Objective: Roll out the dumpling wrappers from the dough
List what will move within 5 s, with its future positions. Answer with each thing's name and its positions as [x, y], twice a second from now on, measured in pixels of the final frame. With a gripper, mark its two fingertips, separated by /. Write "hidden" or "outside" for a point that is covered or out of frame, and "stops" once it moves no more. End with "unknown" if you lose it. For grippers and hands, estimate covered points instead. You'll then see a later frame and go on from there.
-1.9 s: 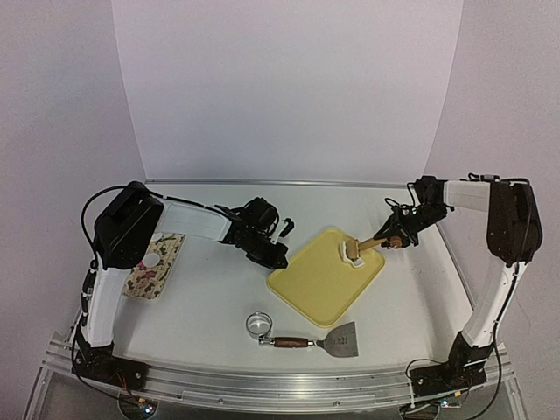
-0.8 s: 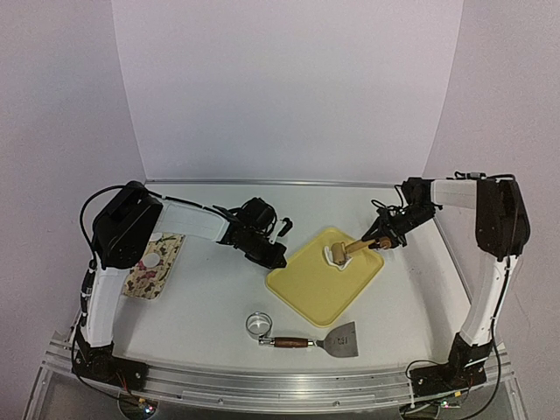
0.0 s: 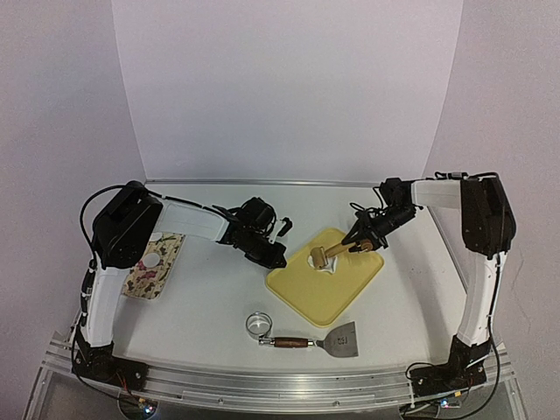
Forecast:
wooden double-ended roller: [345, 248] [340, 246] [337, 245] [334, 244] [332, 244] [338, 247] [350, 249] [367, 252] [375, 253] [381, 254] [386, 254]
white dough: [322, 262] [321, 262] [321, 262] [322, 262] [323, 262] [327, 263] [335, 265] [338, 265] [339, 266] [344, 268] [348, 269]
right gripper: [349, 251]/[341, 243] [345, 250]/[337, 242] [342, 249]/[334, 241] [339, 247]/[330, 240] [338, 247]/[328, 241] [344, 250]/[333, 244] [357, 252]/[346, 246] [374, 254]/[364, 248] [381, 255]/[371, 249] [388, 256]/[378, 250] [393, 256]/[382, 250]

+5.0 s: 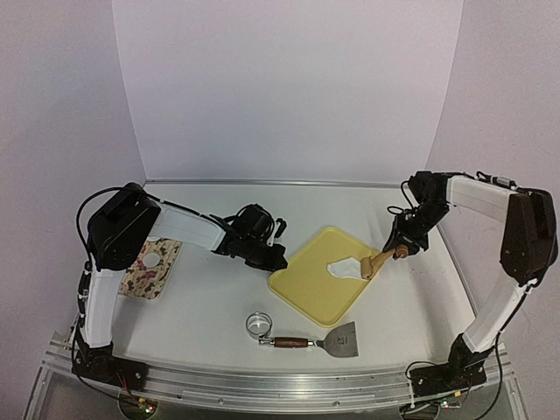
wooden double-ended roller: [386, 254] [397, 250] [390, 249] [384, 248] [377, 248] [366, 248] [355, 248] [348, 247] [343, 246] [339, 245] [344, 242]
white dough: [348, 269] [351, 270] [348, 266] [345, 263] [342, 260] [340, 259] [338, 259] [336, 259] [333, 258] [328, 257] [328, 257]
right gripper: [393, 256]/[382, 250] [404, 253]/[393, 247] [397, 252]/[386, 246] [390, 251]/[379, 245] [383, 250]/[373, 244] [372, 251]/[362, 245] [361, 251]/[351, 245] [354, 251]/[343, 244] [349, 249]/[339, 242] [344, 247]/[334, 241] [349, 244]/[339, 237]

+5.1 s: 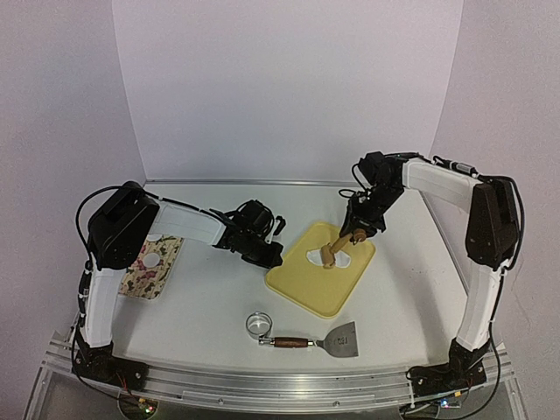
wooden double-ended roller: [345, 240] [339, 240] [333, 240] [330, 240] [346, 242] [358, 242] [334, 241] [355, 242] [345, 242] [349, 242] [350, 242]
right gripper: [350, 242]/[339, 235] [344, 242]/[334, 235] [339, 241]/[329, 235] [337, 241]/[326, 235] [353, 245]/[343, 238] [364, 245]/[355, 238] [339, 244]/[330, 238] [361, 246]/[353, 239] [351, 245]/[342, 238] [355, 246]/[347, 238] [356, 245]/[348, 238]

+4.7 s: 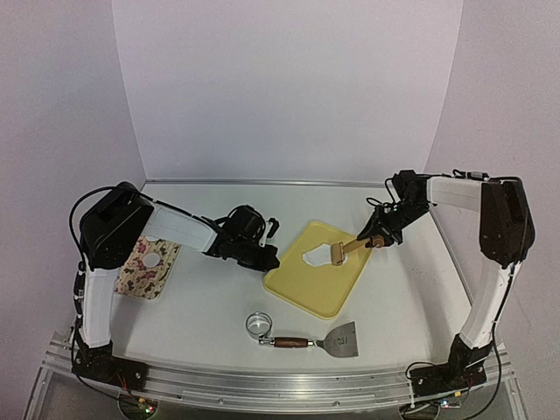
wooden double-ended roller: [359, 243] [343, 241] [336, 241] [335, 241] [335, 240] [366, 232] [396, 225] [416, 237] [398, 263] [395, 268] [395, 268]
yellow board: [318, 269] [317, 269] [317, 269] [316, 269] [316, 270] [313, 273] [311, 277] stops
metal ring cutter: [259, 325] [259, 325] [259, 325] [259, 325] [259, 325] [259, 325] [259, 325] [259, 325] [259, 325] [260, 323] [278, 298]
left gripper: [277, 268]/[280, 263] [276, 269]/[279, 264] [275, 269]/[279, 265] [275, 270]/[279, 265] [274, 270]/[278, 266] [269, 272]/[273, 267] [265, 273]/[269, 269] [264, 276]/[268, 273] [254, 314]/[258, 311] [253, 320]/[256, 318] [269, 297]/[273, 295]
right gripper: [365, 247]/[357, 239] [348, 244]/[339, 237] [342, 244]/[332, 238] [341, 244]/[331, 237] [341, 243]/[331, 237] [371, 235]/[361, 228] [401, 226]/[392, 219] [432, 239]/[422, 229] [442, 263]/[425, 249] [449, 262]/[430, 247] [437, 252]/[417, 239]

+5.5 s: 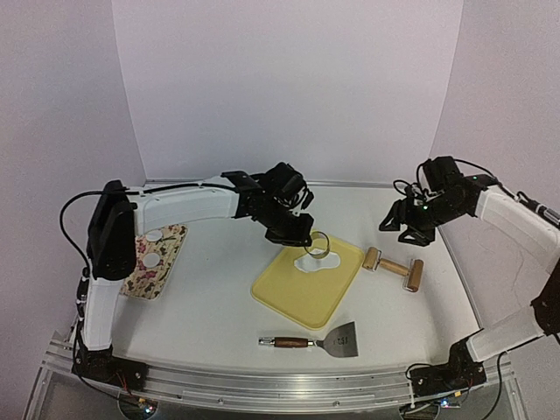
metal ring cutter: [317, 245] [316, 263] [315, 260] [316, 256] stops
left gripper: [306, 246]/[312, 243] [307, 263]/[311, 260] [306, 260]/[309, 257] [310, 253]/[314, 251] [307, 245]/[310, 242] [306, 241]/[310, 239] [307, 243]/[310, 240] [308, 248]/[313, 245] [310, 253]/[315, 250] stops
right gripper: [398, 240]/[380, 229] [341, 244]/[330, 239] [329, 252]/[322, 251] [327, 254]/[323, 252] [329, 252]/[325, 251] stops

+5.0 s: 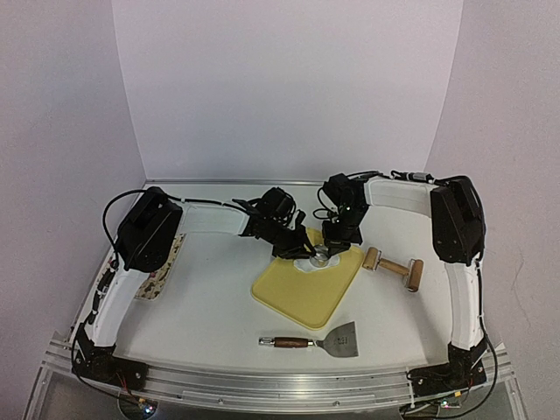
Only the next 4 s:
right gripper: [332, 255]/[328, 254] [331, 255]/[327, 254] [330, 255]/[327, 254] [330, 255]/[326, 254] [330, 255]/[326, 254] [329, 254]/[324, 252] [335, 247]/[325, 246] [347, 244]/[335, 242] [341, 247]/[330, 245]

